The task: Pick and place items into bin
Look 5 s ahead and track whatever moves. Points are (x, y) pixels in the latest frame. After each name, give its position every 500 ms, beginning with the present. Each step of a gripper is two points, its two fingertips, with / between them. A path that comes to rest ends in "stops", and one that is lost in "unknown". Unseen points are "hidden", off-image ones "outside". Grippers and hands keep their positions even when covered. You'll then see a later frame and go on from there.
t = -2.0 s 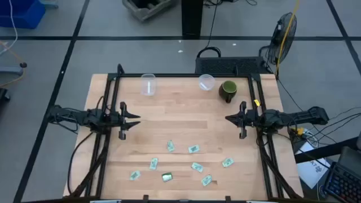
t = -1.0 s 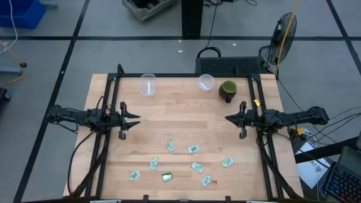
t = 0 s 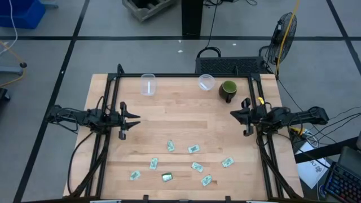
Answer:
small teal packet: (228, 162) (228, 162) (228, 162) hidden hidden hidden hidden hidden hidden (213, 130) (209, 116)
robot's right gripper: (231, 113)/(231, 113) (228, 115)/(228, 115) (219, 137)/(219, 132) (218, 167)/(218, 162) (223, 172)/(224, 166) (224, 168)/(225, 163) (223, 168)/(224, 164) (222, 165)/(223, 164) (217, 157)/(217, 156) (211, 137)/(211, 136) (205, 116)/(205, 116)

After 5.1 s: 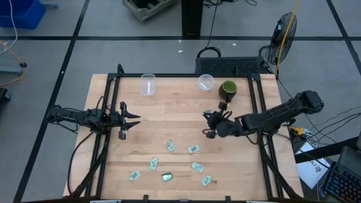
small teal packet: (208, 113) (207, 96) (206, 81) (209, 73) (207, 76) hidden hidden hidden hidden (206, 85) (206, 85)
robot's right gripper: (204, 113)/(205, 112) (204, 95)/(205, 94) (204, 80)/(205, 80) (208, 73)/(209, 72) (205, 74)/(206, 73) (203, 78)/(203, 77) (203, 80)/(203, 79) (202, 81)/(204, 79) (196, 85)/(198, 82) (196, 111)/(197, 108) (197, 135)/(197, 132)

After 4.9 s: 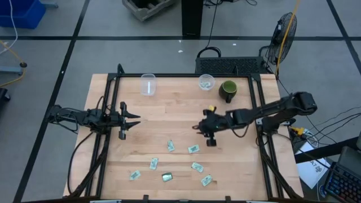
small teal packet: (206, 180) (206, 180) (206, 180) (206, 180) (206, 181) (205, 182) (204, 183) (204, 173) (207, 156) (202, 132) (202, 112)
small teal packet: (197, 167) (197, 167) (197, 167) (197, 167) (197, 167) (197, 167) (197, 167) (197, 165) (194, 161) stops
robot's right gripper: (197, 131)/(197, 128) (202, 151)/(201, 147) (210, 173)/(209, 169) (208, 183)/(207, 180) (206, 182)/(205, 175) (208, 184)/(208, 179) (211, 178)/(210, 176) (207, 166)/(207, 166) (208, 153)/(208, 153) (203, 129)/(203, 129) (201, 98)/(201, 98)

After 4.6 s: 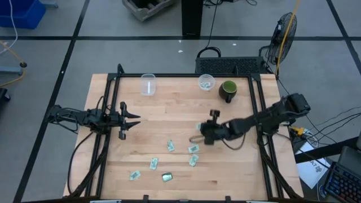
small teal packet: (201, 126) (202, 109) (204, 91) (205, 80) (205, 82) (205, 83) hidden (206, 85) stops
robot's right gripper: (202, 123)/(202, 123) (202, 93)/(202, 93) (208, 79)/(208, 79) (208, 76)/(208, 76) (208, 76)/(208, 76) (206, 77)/(207, 76) (195, 86)/(196, 84) (187, 121)/(186, 119) (193, 150)/(192, 147) (194, 163)/(192, 155) (193, 165)/(192, 159)

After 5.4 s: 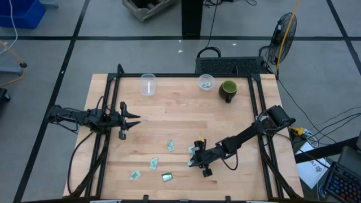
small teal packet: (192, 162) (190, 161) (192, 136) (195, 104) (199, 75) (206, 70) (204, 79) hidden hidden hidden (206, 84)
robot's right gripper: (193, 163)/(192, 159) (189, 163)/(189, 161) (185, 144)/(185, 143) (190, 103)/(190, 102) (201, 74)/(201, 73) (205, 71)/(206, 70) (206, 77)/(206, 77) (205, 78)/(206, 78) (202, 79)/(204, 77) (186, 103)/(186, 99) (186, 133)/(185, 129)

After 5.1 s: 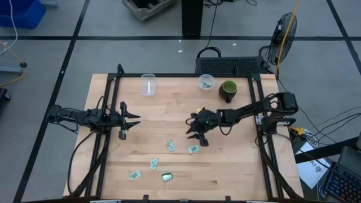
small teal packet: (193, 149) (193, 149) (193, 149) (193, 149) (192, 148) (191, 145) (190, 142) (191, 123) (193, 103) (197, 88) (203, 80)
robot's right gripper: (187, 137)/(186, 133) (192, 146)/(191, 141) (195, 150)/(194, 142) (196, 150)/(194, 143) (195, 151)/(194, 144) (194, 149)/(193, 145) (191, 141)/(191, 139) (188, 128)/(188, 127) (190, 105)/(190, 105) (201, 84)/(201, 84) (207, 77)/(207, 77)

